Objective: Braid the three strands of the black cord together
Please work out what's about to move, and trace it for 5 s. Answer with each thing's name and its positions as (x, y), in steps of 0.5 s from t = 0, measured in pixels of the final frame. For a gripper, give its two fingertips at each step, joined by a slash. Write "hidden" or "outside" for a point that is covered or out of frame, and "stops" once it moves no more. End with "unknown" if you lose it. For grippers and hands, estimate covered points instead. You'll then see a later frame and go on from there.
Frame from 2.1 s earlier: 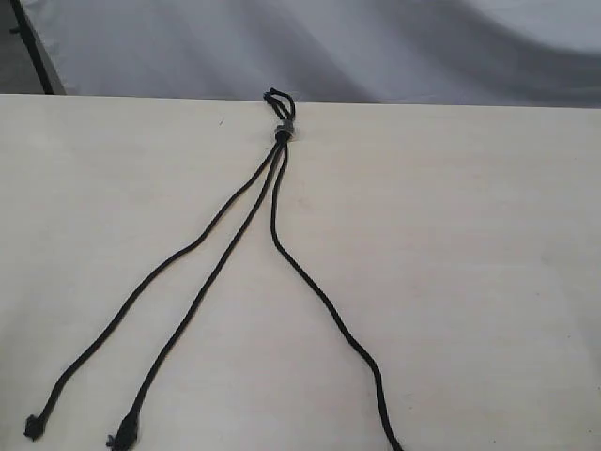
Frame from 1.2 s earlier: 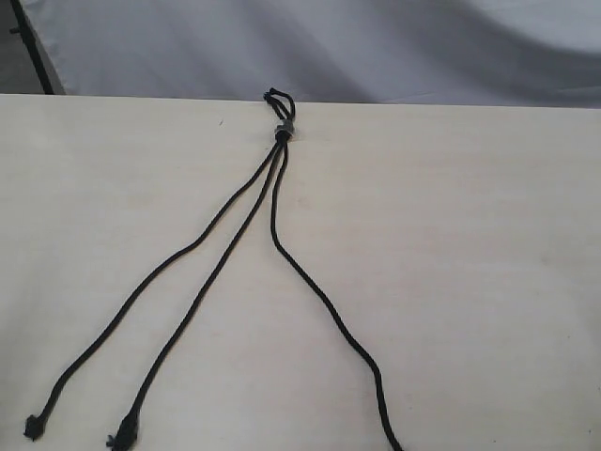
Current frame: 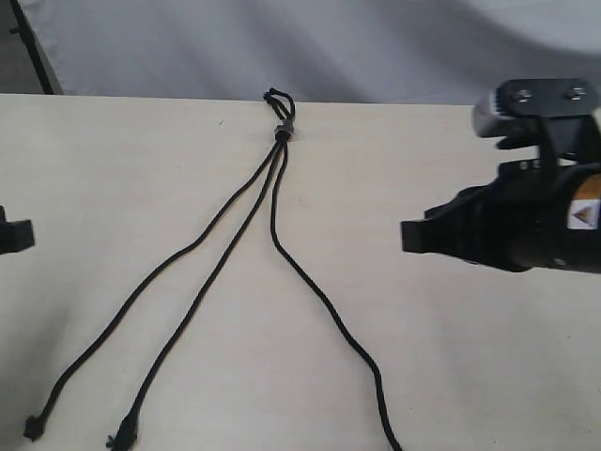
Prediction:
black three-strand cord: (225, 276) (225, 276) (225, 276) (225, 276) (228, 269) (216, 265) (243, 267) (274, 271) (271, 273) stops
robot's left gripper: outside (133, 278)/(138, 280) (155, 315)/(192, 335) (171, 329)/(206, 348) (192, 329)/(194, 330) (99, 284)/(101, 285) (231, 363)/(232, 365) (137, 284)/(139, 285) (117, 289)/(119, 289) (98, 282)/(137, 297) (84, 292)/(129, 309)
robot's right gripper: (434, 221)/(434, 221) (404, 266)/(404, 266) (438, 249)/(438, 249) (504, 228)/(504, 228) (501, 225)/(501, 225) (501, 224)/(501, 224) (497, 219)/(497, 219) (493, 223)/(493, 223) (487, 214)/(487, 214) (465, 228)/(465, 228) (305, 324)/(347, 304)

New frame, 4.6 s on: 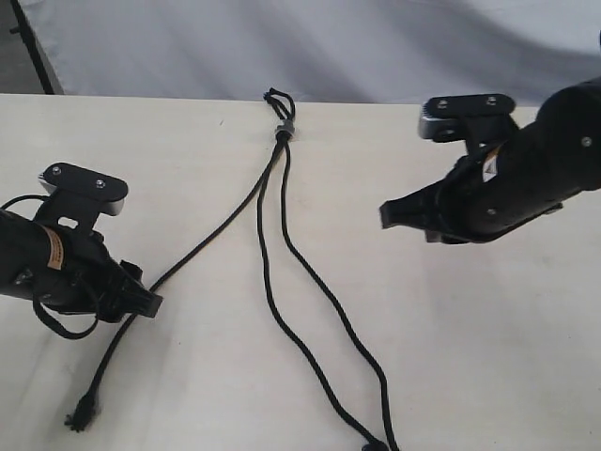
black three-strand cord: (269, 276) (269, 276) (268, 275) (268, 271) (264, 266) (247, 265) (263, 249) (273, 243) (276, 252) (280, 257) (282, 258)
robot's left gripper: (95, 281)/(139, 298) (83, 292)/(128, 309) stops
robot's right gripper: (435, 234)/(435, 234) (298, 346)/(342, 325) (305, 368)/(323, 358) (335, 280)/(337, 278) (367, 324)/(369, 323) (337, 243)/(339, 242) (440, 116)/(442, 115) (474, 178)/(477, 178) (492, 244)/(494, 243) (506, 284)/(508, 284) (487, 290)/(548, 280)

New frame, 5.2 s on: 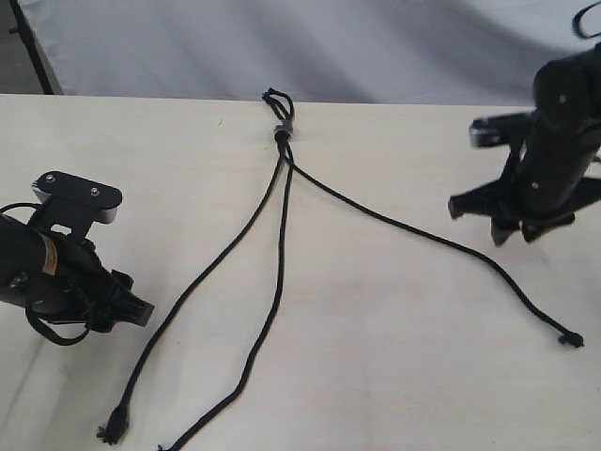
black three-strand cord: (283, 258) (283, 258) (282, 258) (281, 258) (279, 257) (265, 250) (259, 251) (271, 255) (299, 255) (288, 249) (277, 253)
robot's left gripper: (83, 292)/(128, 310) (171, 303)/(212, 332) (220, 337)/(258, 369) (246, 352)/(248, 353) (246, 351)/(247, 353) (163, 291)/(164, 292) (138, 305)/(139, 306) (181, 339)/(183, 340) (262, 349)/(264, 351) (143, 262)/(145, 263) (107, 280)/(109, 280)
robot's right gripper: (498, 237)/(527, 234) (532, 93)/(532, 93) (522, 109)/(522, 109) (516, 113)/(516, 113) stops

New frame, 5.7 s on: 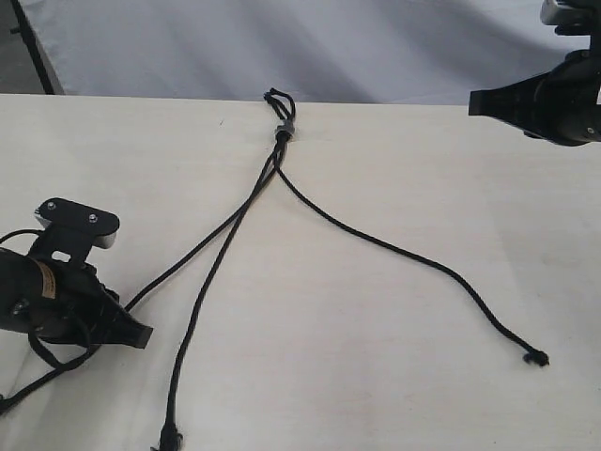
black three-strand cord: (261, 258) (261, 258) (261, 258) (261, 258) (268, 258) (274, 255) (276, 241) (280, 240) (285, 252) (259, 256) (254, 251)
robot's left gripper: (102, 314)/(119, 321) (92, 292)/(142, 308) (41, 244)/(98, 252) (11, 243)/(70, 246) stops
robot's right gripper: (515, 110)/(515, 110) (490, 125)/(490, 125) (342, 193)/(342, 193) (209, 328)/(250, 301) (152, 379)/(195, 347) (244, 384)/(246, 382) (340, 250)/(342, 249) (423, 213)/(425, 212) (413, 292)/(415, 291) (294, 325)/(296, 324) (379, 200)/(381, 200)

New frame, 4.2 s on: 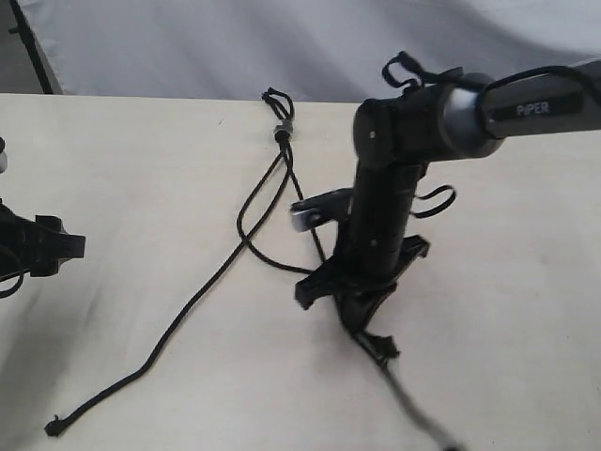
black three-strand cord: (271, 260) (251, 253) (262, 250) (266, 254) (269, 258) (272, 260) (272, 260) (272, 260) (256, 260) (247, 259) (254, 259)
robot's left gripper: (11, 245)/(70, 247) (11, 245)/(70, 247) (11, 245)/(70, 247) (11, 245)/(70, 247) (11, 245)/(70, 247) (76, 261)/(130, 274) (249, 293)/(299, 323) (276, 330)/(321, 363) (276, 339)/(277, 341) (177, 275)/(179, 277) (204, 319)/(206, 321)
robot's right gripper: (351, 335)/(353, 334) (319, 268)/(320, 267) (416, 203)/(418, 203) (430, 242)/(431, 242) (432, 273)/(435, 273) (436, 188)/(479, 184) (452, 159)/(498, 152) (452, 158)/(498, 151) (452, 154)/(497, 147) stops

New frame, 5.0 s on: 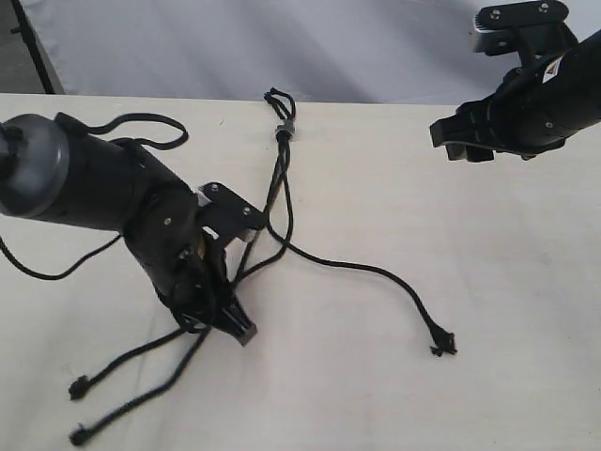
black three-strand cord: (254, 259) (276, 265) (260, 262) (259, 264) (259, 264) (269, 265) (281, 266) (289, 268) (294, 269) (297, 270) (295, 275)
robot's left gripper: (204, 319)/(206, 321) (251, 316)/(252, 318) (174, 282)/(175, 283) (164, 282)/(186, 296) (158, 284)/(190, 303) (74, 216)/(113, 224) (75, 217)/(113, 224) (75, 216)/(114, 224) (75, 216)/(114, 223) (76, 214)/(115, 221) (76, 223)/(115, 230)
robot's right gripper: (451, 153)/(497, 145) (447, 160)/(491, 153) (447, 160)/(491, 153) (445, 160)/(489, 154) (392, 177)/(436, 169) (261, 285)/(303, 262) (253, 348)/(272, 334) (307, 249)/(308, 246) (343, 248)/(344, 247) (344, 347)/(345, 345) (337, 300)/(338, 298)

